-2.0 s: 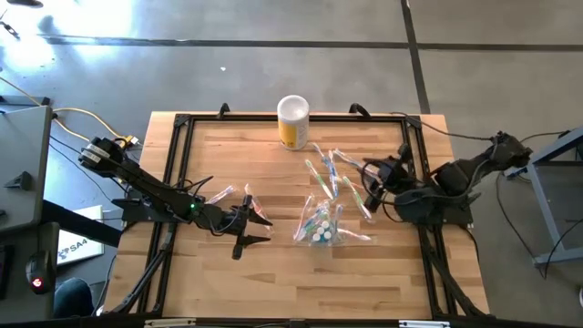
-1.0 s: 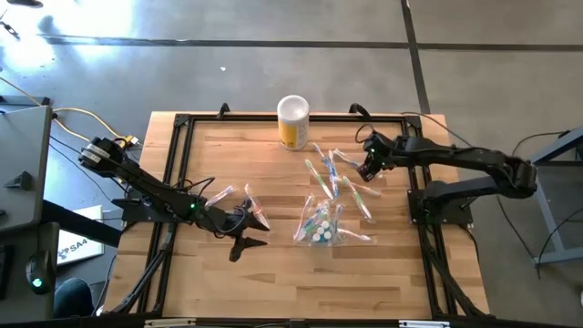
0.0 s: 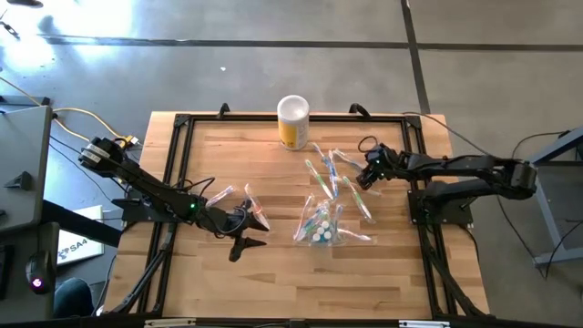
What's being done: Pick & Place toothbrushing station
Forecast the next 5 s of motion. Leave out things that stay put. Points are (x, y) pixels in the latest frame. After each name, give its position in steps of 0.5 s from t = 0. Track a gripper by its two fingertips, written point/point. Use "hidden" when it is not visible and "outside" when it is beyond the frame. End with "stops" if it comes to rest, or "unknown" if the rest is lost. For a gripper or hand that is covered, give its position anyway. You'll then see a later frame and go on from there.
wrapped blue toothbrush: (358, 165) (358, 164) (356, 158) (356, 183) (340, 208) (316, 228) (309, 228) (303, 236) (293, 241) (293, 228) (296, 224)
robot's left gripper: (268, 231)/(266, 244) (268, 231)/(267, 243) (268, 231)/(267, 243) (274, 225)/(272, 239) (279, 206)/(281, 220) (307, 216)/(307, 231) (312, 220)/(312, 234) (311, 236)/(310, 237) (301, 245)/(301, 246) (302, 226)/(302, 227) (302, 231)/(302, 233)
robot's right gripper: (362, 170)/(367, 166) (365, 170)/(366, 169) (360, 164)/(361, 163) (351, 167)/(351, 166) (339, 217)/(339, 215) (317, 229)/(317, 228) (313, 232)/(313, 230) (313, 235)/(313, 228) (324, 219)/(332, 201) (324, 224)/(331, 203) (324, 224)/(331, 204)

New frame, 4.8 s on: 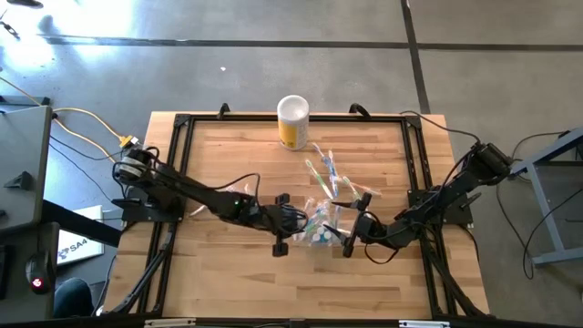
wrapped purple toothbrush: (212, 201) (212, 201) (212, 201) (212, 201) (212, 201) (212, 201) (212, 201) (212, 201) (212, 203) (221, 204) (241, 220)
robot's left gripper: (304, 229)/(303, 229) (301, 231)/(301, 234) (300, 228)/(300, 238) (289, 227)/(289, 238) (237, 204)/(239, 214) (216, 199)/(221, 207) (216, 192)/(221, 200) (217, 192)/(222, 200) (216, 198)/(219, 202) (213, 193)/(213, 193) (250, 202)/(250, 202)
robot's right gripper: (324, 224)/(331, 204) (324, 224)/(331, 204) (324, 224)/(331, 204) (324, 224)/(331, 204) (324, 224)/(331, 204) (323, 228)/(329, 207) (323, 228)/(329, 207) (323, 228)/(329, 207) (323, 228)/(329, 207) (323, 228)/(329, 207) (323, 246)/(324, 224)

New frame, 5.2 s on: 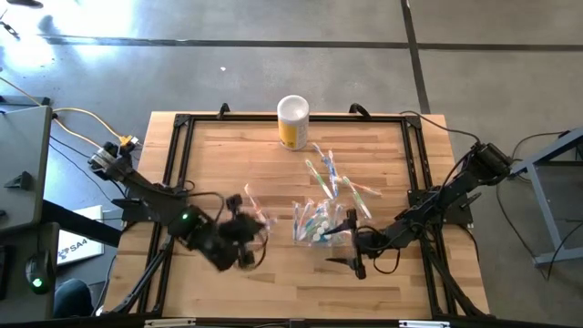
wrapped blue toothbrush: (295, 223) (295, 223) (295, 223) (295, 223) (296, 223) (296, 223) (296, 223) (297, 223) (298, 236) (300, 252) (300, 253)
wrapped purple toothbrush: (252, 231) (281, 250) (307, 244) (313, 241) (320, 237) (326, 234) (325, 233) (326, 233) (330, 236) (335, 241) (336, 241)
clear toothbrush holder: (319, 231) (319, 231) (319, 231) (319, 230) (319, 229) (320, 229) (320, 229) (320, 229) (321, 238) (322, 250) (322, 250)
robot's left gripper: (267, 222)/(267, 222) (297, 254)/(297, 254) (315, 251)/(315, 251) (323, 246)/(323, 246) (325, 240)/(325, 240) (325, 238)/(325, 238) (323, 240)/(323, 240) (323, 240)/(323, 241) (320, 237)/(319, 247) (313, 237)/(312, 248) (310, 233)/(309, 245)
robot's right gripper: (325, 258)/(322, 234) (332, 273)/(323, 250) (324, 253)/(322, 231) (324, 252)/(321, 233) (319, 244)/(318, 227) (319, 240)/(318, 237) (320, 246)/(319, 240) (320, 243)/(319, 242) (325, 251)/(325, 250) (337, 246)/(336, 245) (342, 241)/(342, 240)

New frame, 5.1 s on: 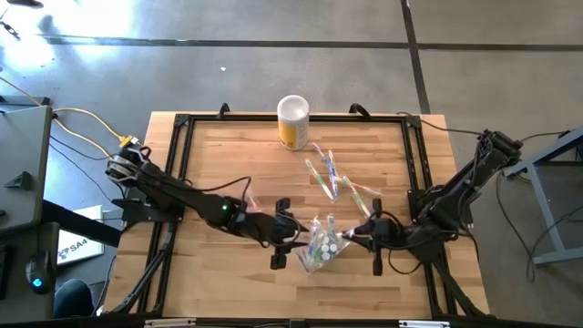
robot's left gripper: (309, 231)/(309, 244) (287, 221)/(287, 233) (271, 219)/(272, 230) (269, 218)/(271, 229) (270, 215)/(271, 226) (265, 207)/(266, 218) (268, 200)/(269, 211) (273, 202)/(273, 212) (278, 209)/(278, 220) stops
robot's right gripper: (342, 235)/(342, 234) (327, 229)/(327, 228) (335, 226)/(335, 225) (333, 232)/(335, 228) (336, 229)/(340, 220) (356, 188)/(361, 180) (380, 167)/(388, 162) (373, 180)/(379, 174) (363, 185)/(369, 178) (362, 191)/(367, 183) (370, 182)/(370, 182)

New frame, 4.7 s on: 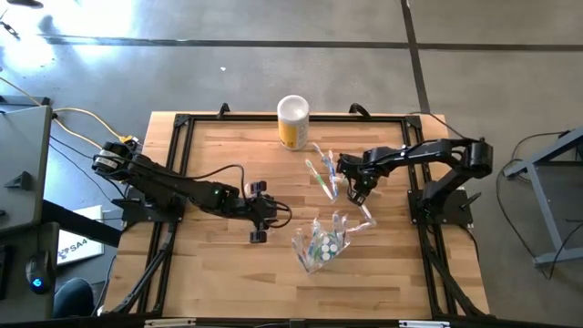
wrapped orange toothbrush: (360, 187) (366, 178) (373, 165) (367, 175) (359, 189) (347, 207) (334, 226) (326, 231) (322, 229) stops
wrapped green toothbrush: (358, 199) (365, 203) (370, 205) stops
robot's left gripper: (278, 209)/(278, 219) (281, 206)/(281, 216) (286, 206)/(286, 217) (289, 205)/(290, 216) (290, 205)/(291, 216) (302, 209)/(301, 221) (305, 231)/(302, 243) (311, 224)/(310, 239) (324, 213)/(324, 234) (329, 211)/(329, 230) (330, 223)/(330, 224)
robot's right gripper: (364, 190)/(366, 186) (374, 178)/(374, 177) (373, 170)/(374, 169) (362, 174)/(362, 173) (348, 190)/(348, 189) (330, 242)/(330, 241) (327, 246)/(327, 245) (318, 228)/(318, 226) stops

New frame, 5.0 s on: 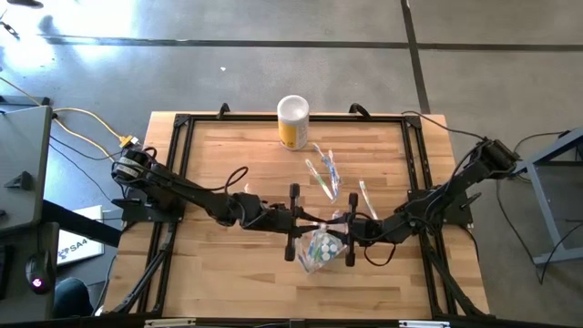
wrapped orange toothbrush: (322, 228) (318, 233) (313, 259) (317, 268) (319, 257) (314, 253) (309, 252) stops
robot's left gripper: (330, 223)/(330, 224) (327, 233)/(327, 233) (322, 260)/(322, 260) (329, 271)/(329, 272) (328, 256)/(328, 256) (324, 251)/(324, 252) (313, 246)/(314, 246) (317, 260)/(318, 261) (317, 256)/(318, 263) (316, 252)/(319, 266) (313, 246)/(316, 262)
robot's right gripper: (318, 228)/(318, 225) (330, 229)/(334, 216) (340, 226)/(350, 208) (351, 218)/(362, 203) (362, 239)/(371, 222) (368, 248)/(376, 231) (371, 251)/(378, 234) (370, 250)/(377, 233) (374, 255)/(381, 237) (378, 259)/(384, 240) (393, 233)/(397, 214)

